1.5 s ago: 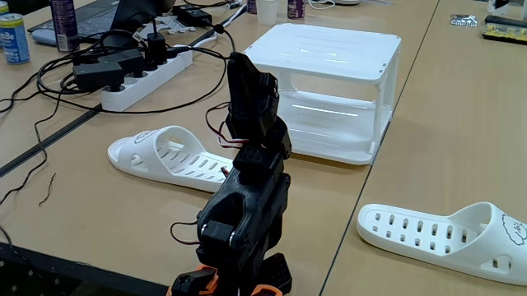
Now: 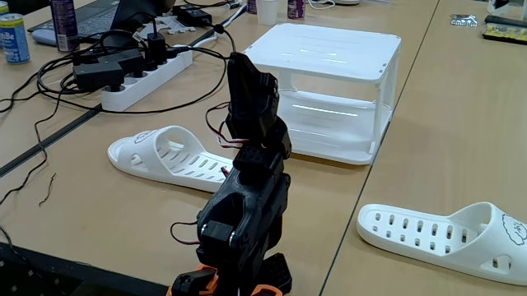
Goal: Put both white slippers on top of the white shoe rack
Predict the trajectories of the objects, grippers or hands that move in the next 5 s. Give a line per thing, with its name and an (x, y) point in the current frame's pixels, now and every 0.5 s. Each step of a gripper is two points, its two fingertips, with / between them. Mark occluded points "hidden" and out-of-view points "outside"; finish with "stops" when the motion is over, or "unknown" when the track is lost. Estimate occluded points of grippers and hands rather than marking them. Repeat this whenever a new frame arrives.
gripper: (239, 53)/(239, 52) (240, 51)/(240, 49) outside outside outside (338, 44)/(337, 45) (308, 103)/(308, 105) (289, 149)/(289, 150) (272, 137)/(271, 138) (250, 151)/(250, 152) (237, 164)/(237, 164)

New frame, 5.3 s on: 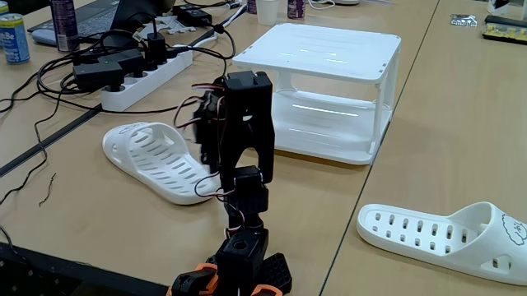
white slipper: (159, 162) (126, 167) (125, 168) (124, 169) (124, 169) (124, 173) (124, 178) stops
gripper: (210, 172)/(210, 172) (137, 202)/(137, 202) (76, 134)/(76, 134) (78, 98)/(79, 98) (128, 117)/(128, 117) (150, 136)/(150, 136) (161, 149)/(161, 149) (187, 178)/(187, 178) (206, 126)/(206, 126) (144, 120)/(144, 120) (161, 138)/(161, 139)

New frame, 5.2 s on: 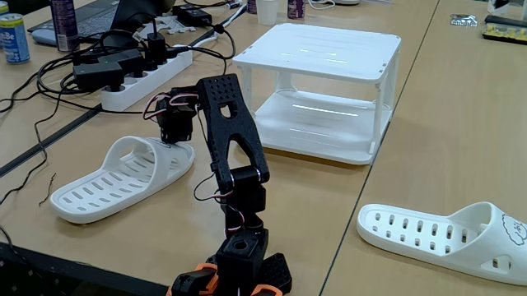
white slipper: (124, 179) (107, 171) (106, 163) (105, 155) (103, 154) (102, 154) (92, 150) (68, 150) (57, 151) (45, 140) (47, 145)
thin black cable: (35, 167) (35, 167) (34, 168) (33, 170) (33, 170) (33, 170) (29, 169) (23, 169) (19, 168) stops
black twist tie: (49, 190) hidden hidden (40, 177) (40, 177) (40, 177) (40, 176) (38, 176) (31, 174) stops
gripper: (170, 147)/(170, 147) (179, 155)/(179, 155) (196, 178)/(196, 178) (205, 146)/(205, 147) (167, 137)/(167, 137) (154, 143)/(155, 149) (135, 131)/(137, 144) (99, 135)/(103, 148) (86, 146)/(90, 159) (69, 120)/(71, 134) (85, 143)/(87, 157)

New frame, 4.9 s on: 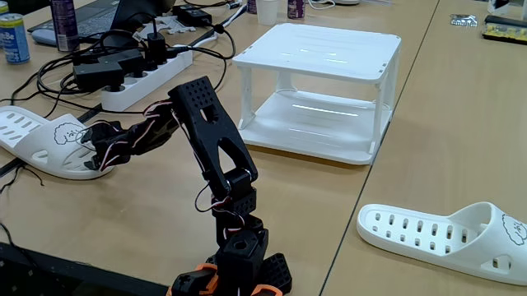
white slipper: (47, 145) (47, 145) (44, 142) (43, 141) (41, 138) (67, 120) (111, 94) (145, 39) (199, 12) (259, 8) (270, 22)
thin black cable: (17, 167) (17, 167) (17, 167) (17, 167) (17, 167) (24, 168) (36, 171) stops
gripper: (82, 147)/(84, 160) (82, 137)/(83, 150) (72, 143)/(74, 156) (63, 128)/(64, 142) (63, 127)/(63, 136) (70, 113)/(70, 115) (122, 80)/(122, 83) (151, 7)/(151, 9) outside outside (279, 5)/(278, 7)

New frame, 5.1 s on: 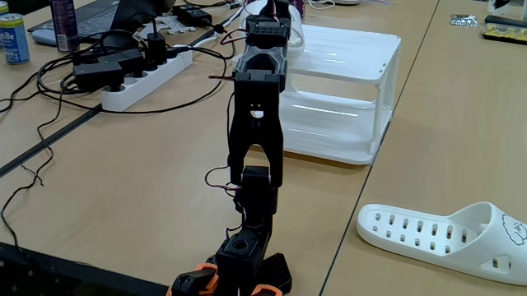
white slipper: (273, 25) (274, 22) (293, 21) (291, 25) (284, 30) (276, 34) stops
gripper: (279, 11)/(278, 13) (282, 5)/(281, 7) (302, 6)/(301, 8) (300, 6)/(297, 16) (283, 13)/(280, 25) (265, 14)/(262, 26) (263, 27)/(260, 39) (264, 24)/(261, 37) (336, 33)/(332, 45) (267, 51)/(267, 52) (243, 58)/(243, 59)

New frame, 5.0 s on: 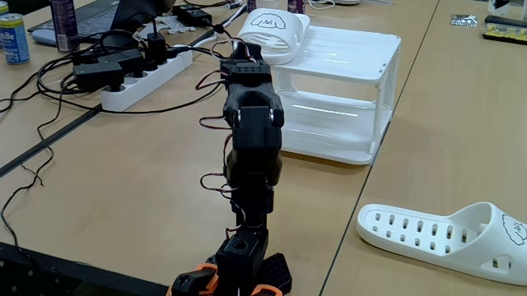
gripper: (243, 58)/(243, 59) (242, 55)/(242, 56) (241, 60)/(241, 61) (252, 49)/(252, 50) (299, 16)/(299, 17) (453, 149)/(451, 152) (460, 191)/(449, 202) (480, 215)/(478, 216) (452, 245)/(451, 246) (422, 249)/(421, 249) (405, 226)/(404, 226)

